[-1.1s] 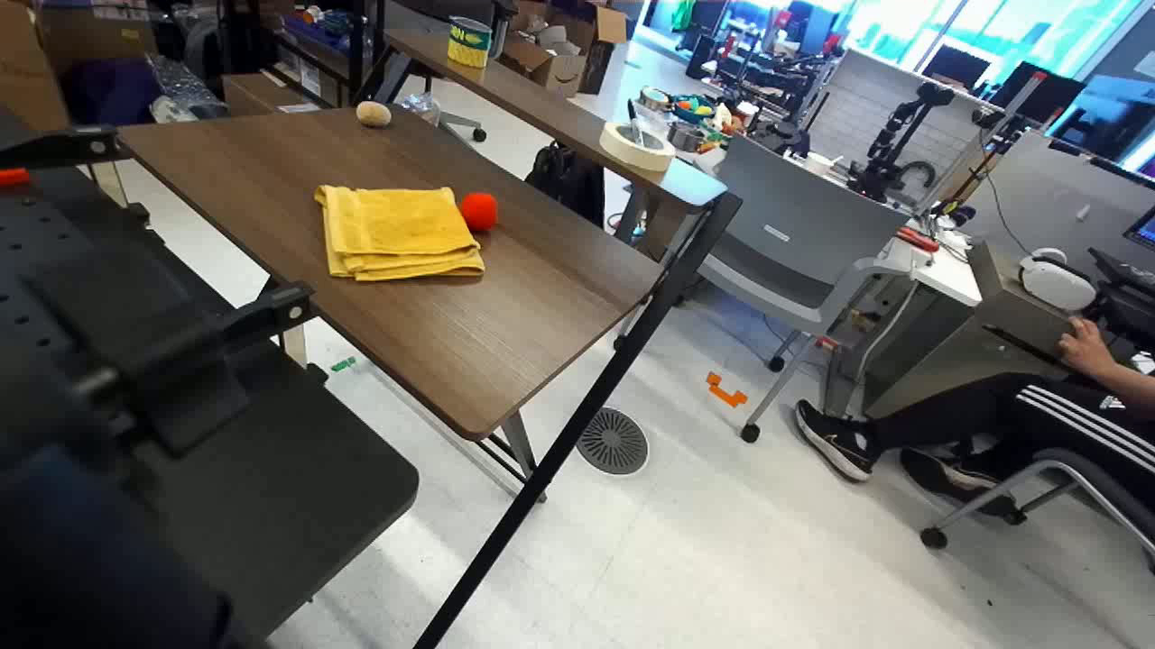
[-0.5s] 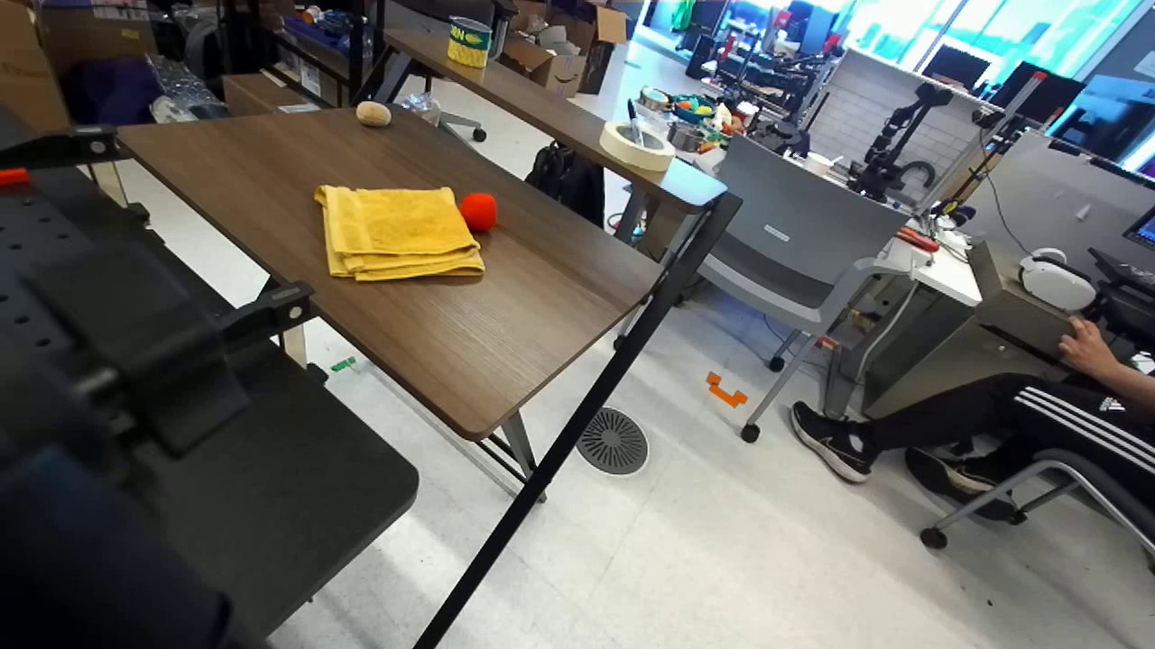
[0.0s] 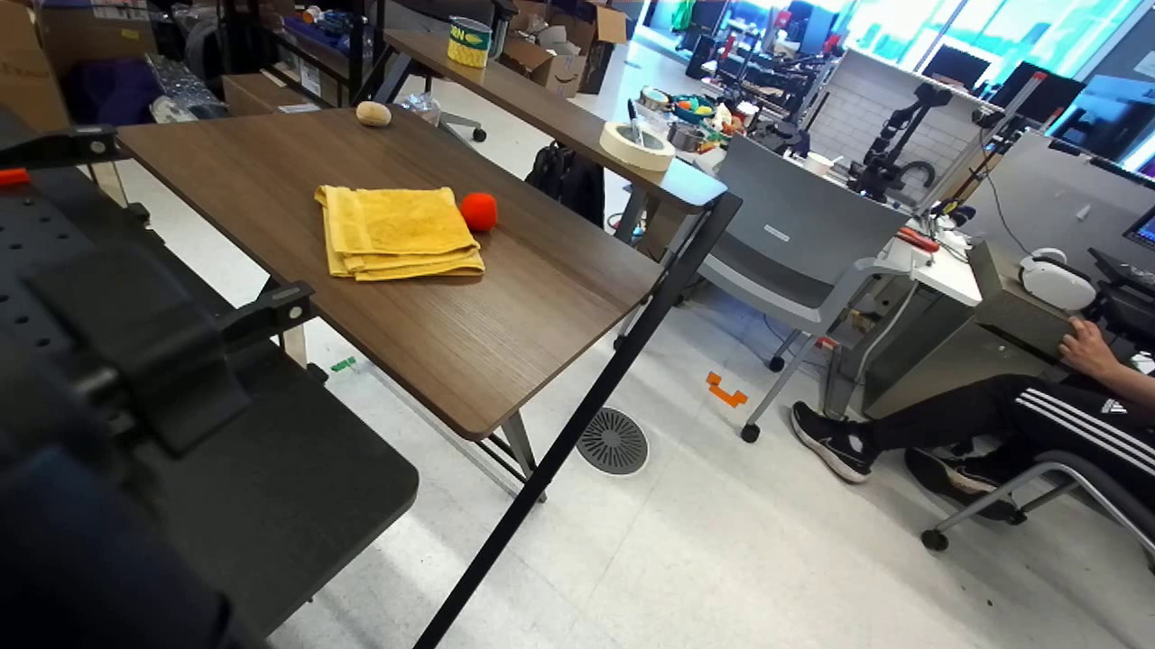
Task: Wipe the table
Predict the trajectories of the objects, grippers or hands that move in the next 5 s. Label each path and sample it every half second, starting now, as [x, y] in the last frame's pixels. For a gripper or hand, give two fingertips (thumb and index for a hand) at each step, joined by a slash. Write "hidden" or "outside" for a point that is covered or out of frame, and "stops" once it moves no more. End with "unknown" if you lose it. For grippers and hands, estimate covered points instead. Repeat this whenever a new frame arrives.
person's hand: [1090, 323]/[1072, 317] [1072, 341]/[1043, 335] [1068, 341]/[1038, 337] [1068, 341]/[1038, 337] [1068, 341]/[1038, 337] [1068, 341]/[1038, 337] [1076, 341]/[1041, 337] [1085, 341]/[1044, 337] [1091, 341]/[1047, 338] [1082, 344]/[1046, 341] [1077, 346]/[1045, 343]
gripper: outside outside outside outside outside outside outside [364, 17]/outside [421, 71]/[369, 40] [461, 206]/[432, 183] [465, 214]/[435, 185]

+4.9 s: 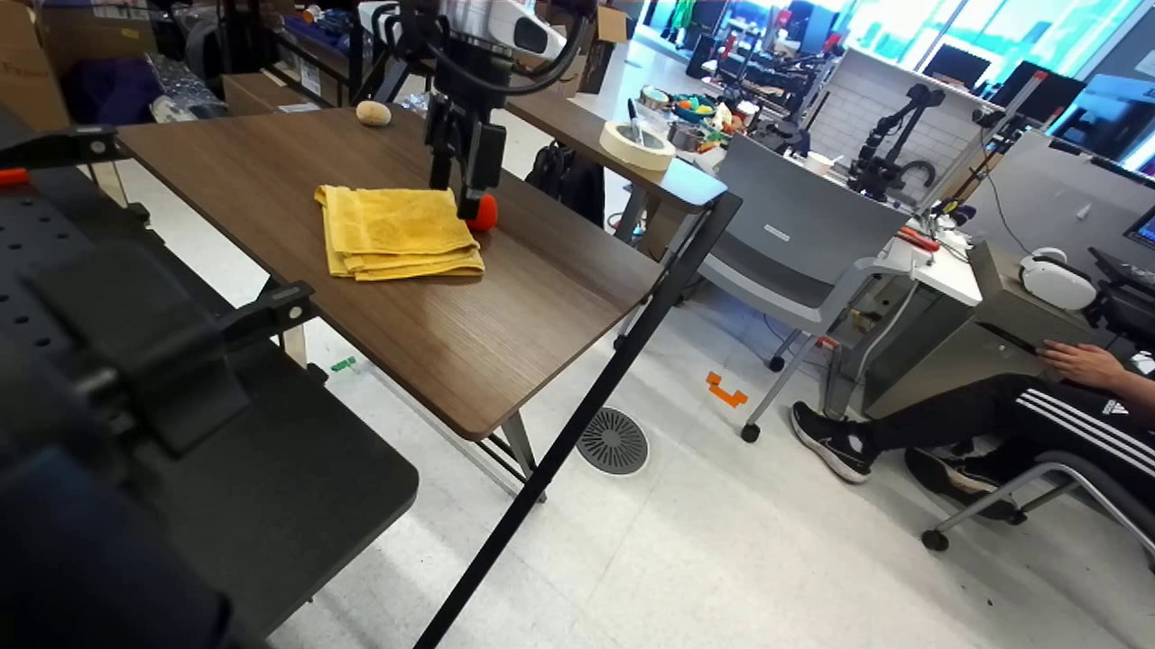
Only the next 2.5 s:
gripper: [469, 216]/[441, 190] [412, 215]/[367, 180] [395, 207]/[344, 169] [412, 173]/[358, 139] [439, 193]/[389, 163] [439, 212]/[391, 182]

